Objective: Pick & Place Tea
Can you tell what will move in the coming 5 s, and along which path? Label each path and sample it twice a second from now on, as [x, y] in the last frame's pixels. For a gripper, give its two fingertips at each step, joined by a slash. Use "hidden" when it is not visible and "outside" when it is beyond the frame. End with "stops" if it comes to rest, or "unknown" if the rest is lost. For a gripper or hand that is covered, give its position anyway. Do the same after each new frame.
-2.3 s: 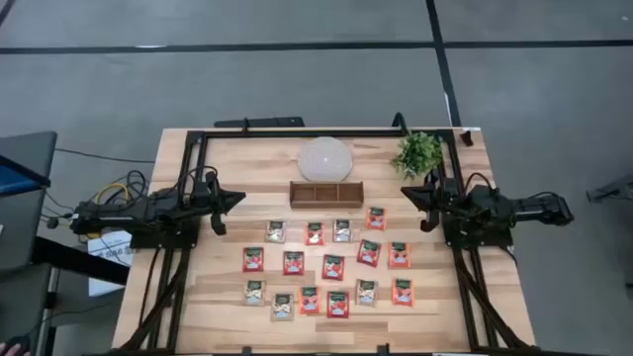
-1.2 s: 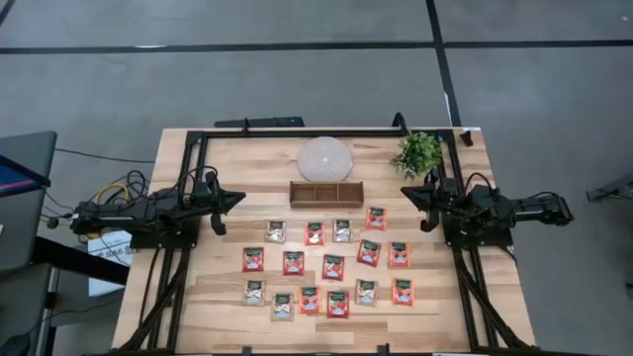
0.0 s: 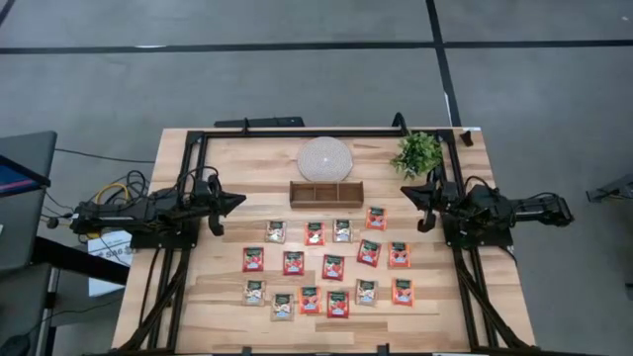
robot's left gripper: [246, 196]/[246, 196] [241, 194]/[241, 194] [245, 200]/[245, 200] [251, 207]/[251, 207] stops
robot's right gripper: [400, 189]/[400, 189] [417, 176]/[417, 176] [406, 175]/[406, 175] [405, 183]/[405, 183] [397, 201]/[397, 200] [387, 204]/[390, 197] [380, 207]/[382, 200] [378, 211]/[380, 204] [379, 217]/[381, 210] stops

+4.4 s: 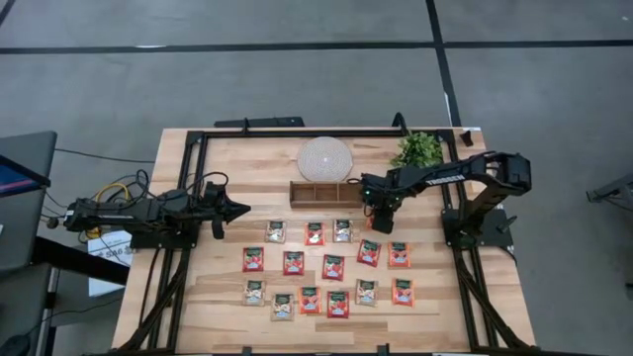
robot's right gripper: [379, 215]/[380, 211] [382, 214]/[382, 214] [385, 213]/[385, 213] [386, 204]/[386, 204] [364, 187]/[364, 187] [352, 182]/[352, 182] [348, 181]/[348, 181] [348, 181]/[348, 181] [348, 185]/[348, 185] [351, 186]/[351, 186] [352, 180]/[352, 180]

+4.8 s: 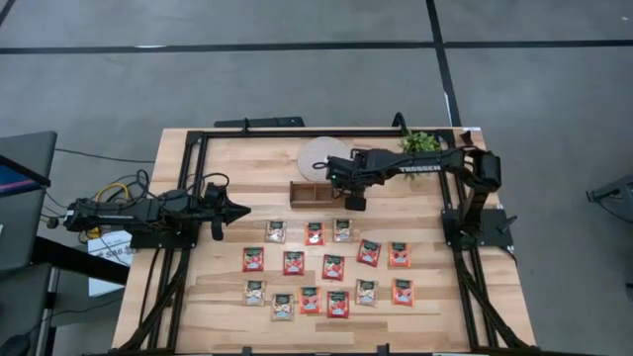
robot's right gripper: [352, 182]/[352, 182] [351, 181]/[351, 181] [350, 182]/[351, 177] [374, 195]/[374, 187] [394, 225]/[394, 217] [398, 244]/[398, 236] [397, 248]/[396, 240] [397, 247]/[396, 242] [398, 245]/[398, 244] [393, 233]/[393, 233] [367, 196]/[367, 196]

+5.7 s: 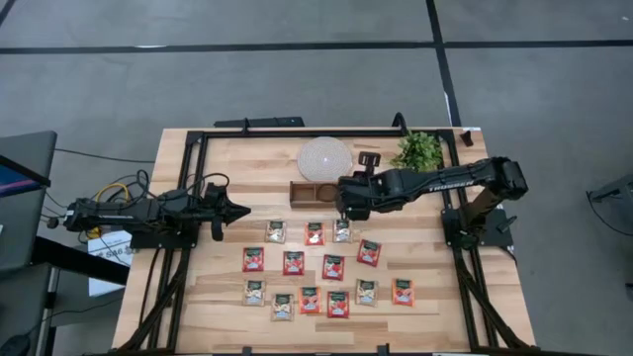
robot's right gripper: [352, 176]/[352, 176] [348, 175]/[348, 175] [349, 177]/[349, 177] [351, 173]/[351, 173] [349, 177]/[349, 177] [349, 178]/[349, 177] [348, 181]/[349, 174] [361, 185]/[360, 178] [379, 226]/[378, 218] [400, 260]/[400, 253] [403, 281]/[402, 273]

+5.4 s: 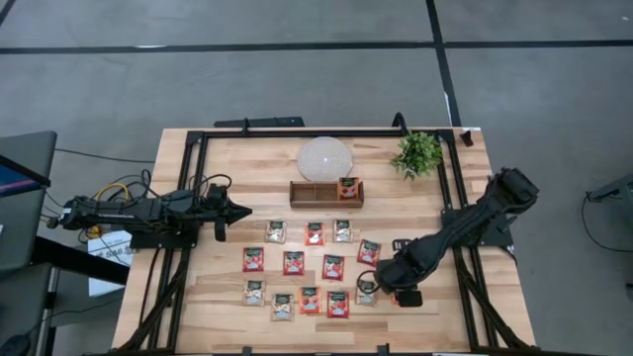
robot's right gripper: [402, 284]/[401, 276] [403, 287]/[402, 280] [402, 285]/[401, 282] [404, 281]/[404, 281] [402, 261]/[402, 261] [394, 225]/[394, 225] [374, 193]/[374, 193] [356, 175]/[356, 175] [351, 174]/[351, 174] [351, 179]/[351, 179] [352, 179]/[352, 179]

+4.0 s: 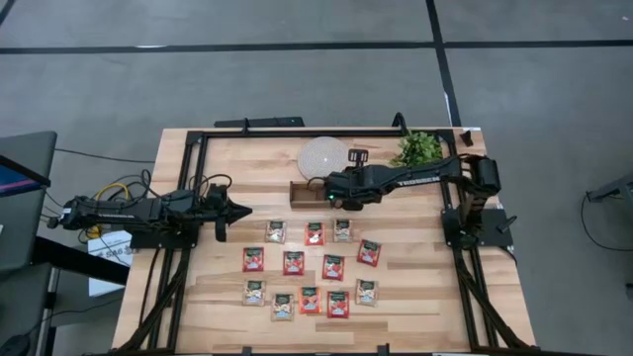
robot's right gripper: [351, 174]/[351, 174] [351, 179]/[351, 179] [352, 179]/[352, 179] [352, 179]/[352, 179] [352, 180]/[352, 175] [353, 176]/[353, 170] [353, 176]/[353, 169] [356, 182]/[356, 176] [357, 181]/[357, 177] [357, 179]/[357, 179] [362, 181]/[362, 181]

